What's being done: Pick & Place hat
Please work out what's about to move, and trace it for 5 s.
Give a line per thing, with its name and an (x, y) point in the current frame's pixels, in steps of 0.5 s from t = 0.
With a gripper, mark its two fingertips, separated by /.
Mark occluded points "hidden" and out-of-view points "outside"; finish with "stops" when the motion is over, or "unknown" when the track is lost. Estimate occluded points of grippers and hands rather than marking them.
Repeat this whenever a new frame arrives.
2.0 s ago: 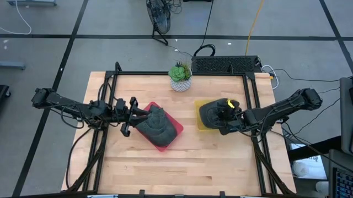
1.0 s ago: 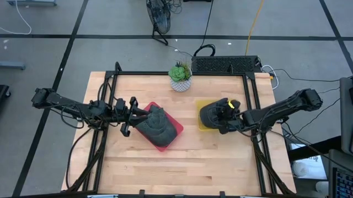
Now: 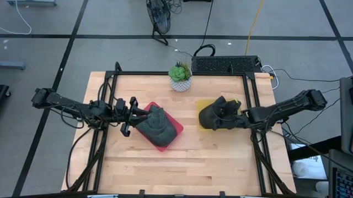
robot's right gripper: (210, 115)/(212, 114) (213, 118)/(214, 115) (230, 120)/(231, 117) (226, 124)/(228, 121) (227, 121)/(229, 118) (226, 125)/(227, 122) (229, 126)/(230, 124) (223, 122)/(224, 119) (225, 123)/(226, 121) (223, 126)/(224, 124) (222, 120)/(223, 118)

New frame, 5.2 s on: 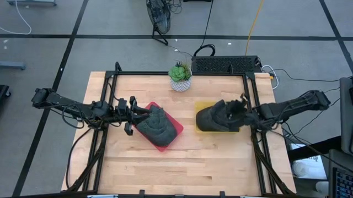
robot's left gripper: (151, 111)/(151, 115) (151, 111)/(151, 115) (151, 111)/(151, 115) (151, 111)/(151, 115) (151, 111)/(151, 115) (153, 110)/(153, 113) (158, 125)/(159, 129) (147, 127)/(148, 131) (141, 126)/(143, 130) (141, 126)/(143, 129) (143, 129)/(144, 132)
robot's right gripper: (223, 106)/(225, 103) (220, 105)/(222, 102) (218, 110)/(220, 107) (218, 110)/(219, 107) (217, 104)/(218, 102) (211, 105)/(212, 102) (195, 109)/(195, 106) (167, 107)/(168, 104) (159, 111)/(159, 108) (159, 116)/(159, 113) (159, 109)/(160, 107)

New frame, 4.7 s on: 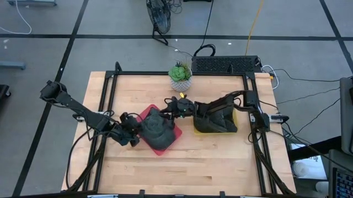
robot's left gripper: (141, 126)/(143, 130) (145, 129)/(145, 133) (156, 115)/(157, 118) (163, 111)/(165, 114) (156, 112)/(158, 115) (158, 114)/(160, 117) (163, 107)/(165, 110) (159, 103)/(160, 107) (158, 108)/(158, 112) (146, 107)/(146, 111) (145, 114)/(145, 114)
robot's right gripper: (159, 114)/(160, 112) (162, 108)/(162, 105) (181, 104)/(182, 101) (197, 101)/(197, 98) (198, 101)/(199, 98) (198, 101)/(199, 98) (198, 101)/(199, 98) (199, 101)/(199, 98) (206, 105)/(206, 102) (212, 103)/(212, 102) (217, 104)/(217, 104)

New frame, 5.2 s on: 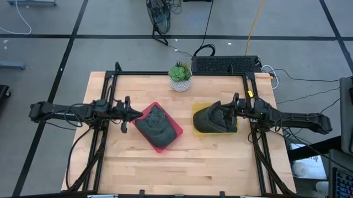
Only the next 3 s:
robot's left gripper: (144, 115)/(144, 115) (143, 120)/(143, 120) (142, 121)/(142, 122) (138, 118)/(138, 118) stops

